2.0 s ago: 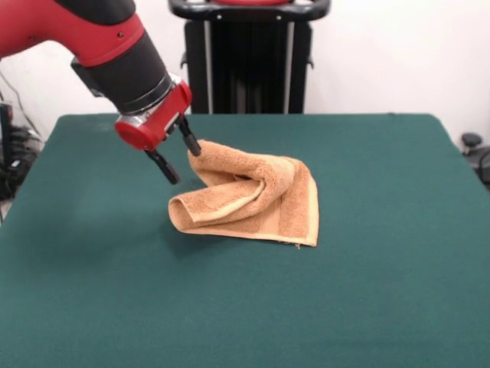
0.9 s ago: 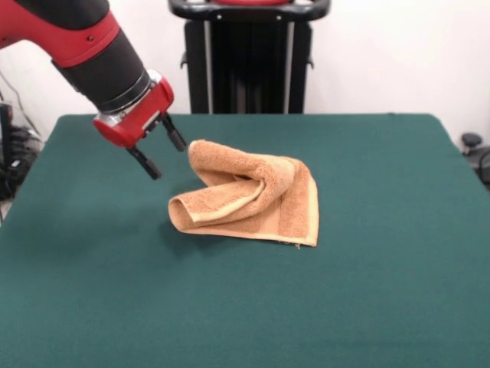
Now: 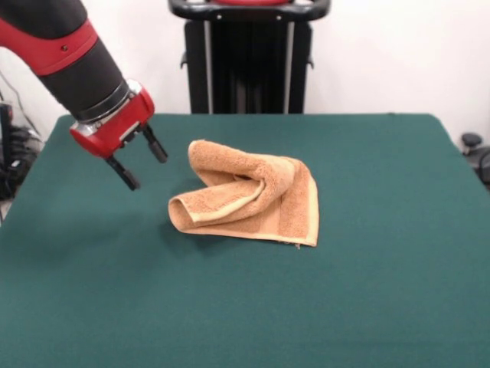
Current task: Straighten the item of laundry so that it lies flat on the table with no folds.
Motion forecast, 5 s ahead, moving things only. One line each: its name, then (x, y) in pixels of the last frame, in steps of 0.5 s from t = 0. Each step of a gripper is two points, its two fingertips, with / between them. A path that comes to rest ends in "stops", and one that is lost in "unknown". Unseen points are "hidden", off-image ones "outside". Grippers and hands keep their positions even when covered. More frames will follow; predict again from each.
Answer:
gripper: (164, 162)/(144, 182) (165, 179)/(144, 199) (175, 192)/(155, 212) (183, 202)/(162, 222) (180, 211)/(159, 231) (176, 209)/(155, 229) (180, 189)/(160, 210) (177, 172)/(158, 193) (180, 181)/(162, 202) (182, 194)/(162, 216) (183, 193)/(163, 215)

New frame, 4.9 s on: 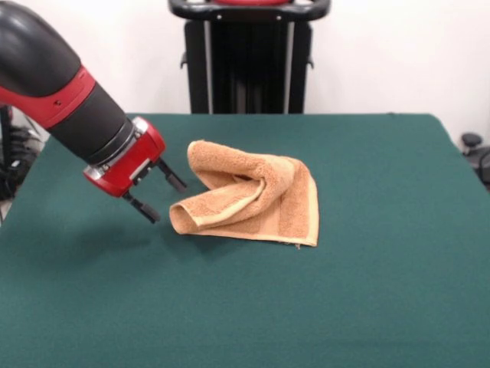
gripper: (183, 194)/(163, 215) (178, 192)/(157, 213) (166, 200)/(144, 221) (158, 215)/(134, 236) (167, 217)/(143, 238) (178, 211)/(155, 232) (181, 208)/(158, 230) (189, 203)/(166, 225) (193, 202)/(171, 224) (203, 197)/(182, 219) (217, 196)/(196, 218)

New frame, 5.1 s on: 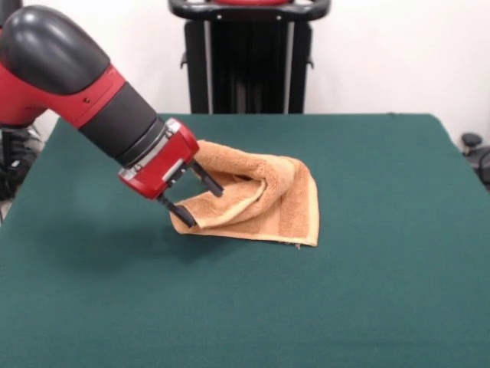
orange towel: (253, 195) (253, 195) (258, 193) (259, 192) (255, 192) (238, 191) (226, 190) (230, 188) (232, 188) (229, 188) (228, 189)
gripper: (220, 197)/(200, 220) (234, 203)/(214, 225) (247, 204)/(229, 226) (241, 215)/(240, 215) (239, 214)/(239, 215) (211, 192)/(211, 193) (201, 183)/(200, 183) (207, 188)/(207, 188) (216, 165)/(215, 165) (213, 153)/(213, 153) (209, 154)/(208, 155)

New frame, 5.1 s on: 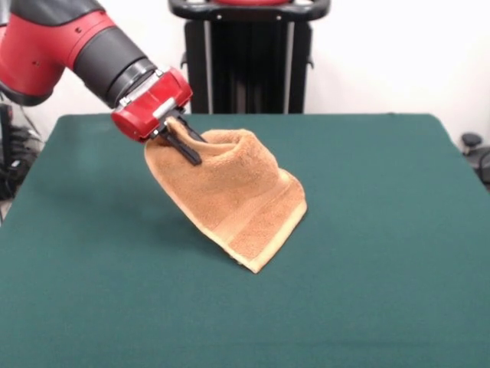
orange towel: (227, 189) (232, 190) (236, 192) (232, 196) (234, 205) stops
gripper: (208, 154)/(208, 154) (216, 154)/(216, 154) (222, 165)/(222, 166) (221, 168)/(210, 178) (216, 168)/(195, 187) (216, 172)/(195, 192) (213, 177)/(196, 197) (199, 180)/(182, 199) (180, 180)/(162, 198) (167, 181)/(148, 199) (152, 189)/(150, 191)

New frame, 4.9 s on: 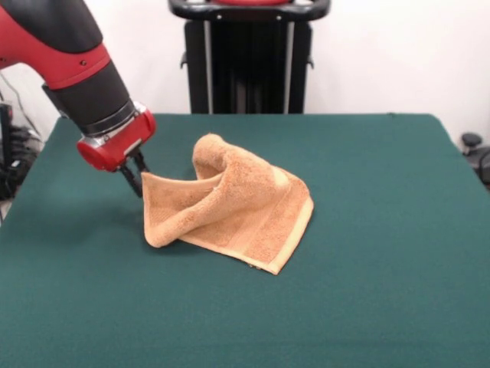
gripper: (155, 187)/(148, 194) (146, 189)/(146, 189) (141, 189)/(141, 189) (141, 189)/(141, 189) (145, 184)/(135, 192) (151, 179)/(131, 197) (151, 179)/(131, 197) (143, 179)/(122, 196) (150, 184)/(129, 202) (164, 186)/(143, 204) (167, 185)/(145, 204)

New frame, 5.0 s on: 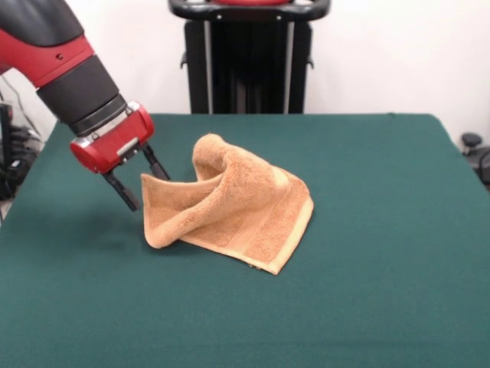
orange towel: (234, 204) (234, 205) (234, 205) (235, 205) (236, 205) (236, 205) (235, 203) (217, 207) (174, 195) (138, 177) (129, 172)
gripper: (167, 185)/(145, 204) (164, 189)/(142, 207) (164, 190)/(140, 208) (168, 202)/(168, 202) (174, 201)/(174, 201) (178, 199)/(178, 199) (182, 188)/(182, 188) (153, 178)/(153, 178) (119, 148)/(119, 148) (85, 104)/(85, 104) (81, 103)/(81, 103)

